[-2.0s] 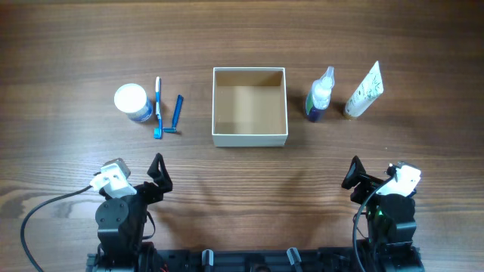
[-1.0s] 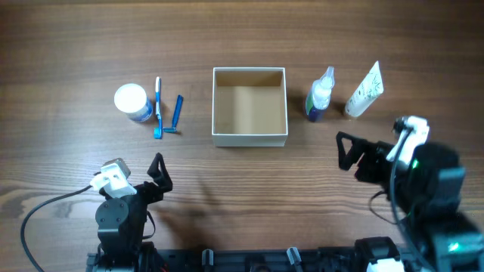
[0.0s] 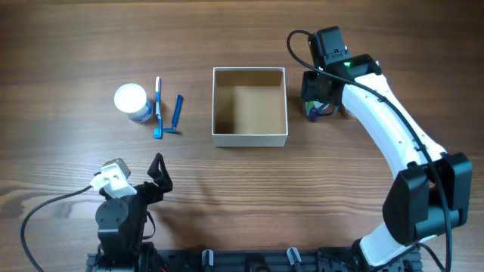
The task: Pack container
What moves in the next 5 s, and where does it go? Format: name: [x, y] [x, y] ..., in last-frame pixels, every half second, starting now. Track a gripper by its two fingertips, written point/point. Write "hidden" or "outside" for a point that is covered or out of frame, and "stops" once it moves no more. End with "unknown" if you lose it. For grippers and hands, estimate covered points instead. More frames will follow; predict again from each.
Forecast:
pump bottle with blue liquid: [319, 96] [316, 95] [272, 87] [276, 85] stops
white patterned tube: [365, 93] [365, 93] [365, 93] [365, 93] [365, 93] [365, 93] [367, 94] [369, 95] [369, 96] [369, 98] [356, 105]
robot's right gripper: [310, 90]/[335, 92] [318, 93]/[330, 94] [268, 79]/[282, 78] [262, 69]/[299, 68] [368, 75]/[394, 82] [375, 85]/[375, 86] [350, 76]/[378, 83] [371, 62]/[415, 71] [356, 83]/[393, 76] [358, 89]/[388, 83] [368, 99]/[370, 99]

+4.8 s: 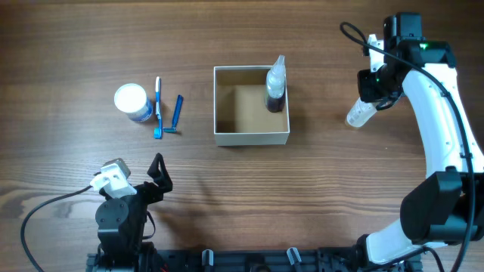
white patterned tube: [368, 103] [342, 108] [298, 103] [276, 98] stops
round jar with white lid: [133, 103] [133, 103] [133, 103] [133, 103] [133, 103] [133, 103] [133, 103] [133, 103] [134, 100] [141, 85] [232, 92]
robot's left gripper: [125, 166]/[159, 155] [125, 166]/[159, 155] [125, 166]/[159, 155] [125, 166]/[159, 155] [125, 166]/[159, 155] [125, 165]/[159, 155] [109, 123]/[147, 107] [113, 102]/[148, 88] [121, 105]/[148, 96] [127, 83]/[156, 77] [234, 86]/[260, 92]
robot's right gripper: [368, 94]/[372, 93] [361, 94]/[362, 94] [276, 88]/[277, 87] [278, 100]/[283, 99] [295, 86]/[331, 83] [361, 66]/[400, 88] stops

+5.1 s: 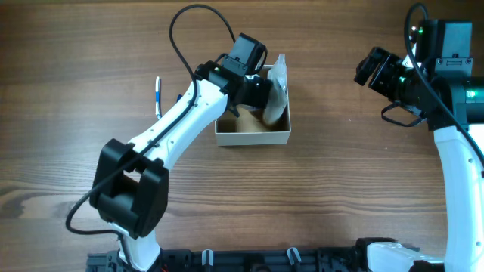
white cardboard box: [252, 106] [252, 106] [252, 106] [252, 106] [252, 106] [252, 106] [252, 106] [252, 106] [252, 106] [259, 106] [263, 106]
blue and white toothbrush: [158, 108] [158, 108] [158, 108] [158, 111] [157, 113] [202, 105] [226, 101] [225, 100] [225, 100] [233, 103] [238, 104]
robot's left gripper: [234, 86]/[264, 94] [174, 76]/[214, 78] [144, 112]/[167, 109] [155, 114]/[162, 114] [155, 118]/[156, 118] [235, 93]/[236, 93] [215, 113]/[226, 112] [203, 101]/[214, 99] [213, 116]/[219, 116] [228, 122]/[235, 122] [229, 112]/[243, 112]

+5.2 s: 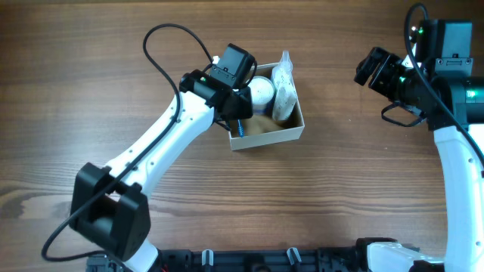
white cardboard box: [263, 106] [263, 106] [262, 106] [204, 108] [200, 108] [204, 109] [234, 114] stops
pump bottle with blue liquid: [282, 80] [282, 80] [281, 81] [233, 93] [230, 94] [234, 94] [260, 94] stops
white patterned tube: [284, 94] [284, 95] [283, 95] [221, 106] [217, 107] [222, 108] [256, 111] stops
round jar with white lid: [259, 94] [259, 95] [259, 95] [209, 97] [206, 97] [209, 98] [234, 104] stops
blue and white toothbrush: [237, 104] [238, 105] [239, 105] [190, 103] [187, 103] [191, 104] [216, 113] stops
blue disposable razor: hidden [175, 116] [175, 116] [166, 114] [166, 114] [166, 114] [166, 115] [165, 115] [164, 119] [190, 108] [211, 115]
robot's left gripper: [230, 109]/[246, 108] [236, 109]/[239, 109] [228, 111]/[244, 113] [170, 103]/[193, 99] [168, 96]/[194, 92] [147, 95]/[158, 93] [177, 112]/[194, 110] [158, 111]/[180, 112] [169, 114]/[170, 114] [172, 97]/[173, 97] [192, 103]/[226, 102]

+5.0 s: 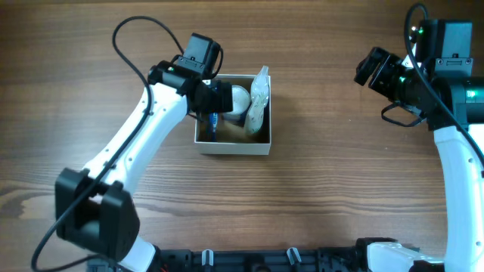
robot's left gripper: [190, 104]/[226, 102] [149, 124]/[196, 124] [126, 149]/[163, 140] [137, 160]/[171, 156] stops
robot's right gripper: [360, 68]/[398, 89] [360, 68]/[398, 89] [359, 68]/[398, 89] [360, 68]/[398, 89] [360, 68]/[398, 89] [362, 62]/[404, 76] [351, 137]/[394, 139] [340, 159]/[378, 159] stops

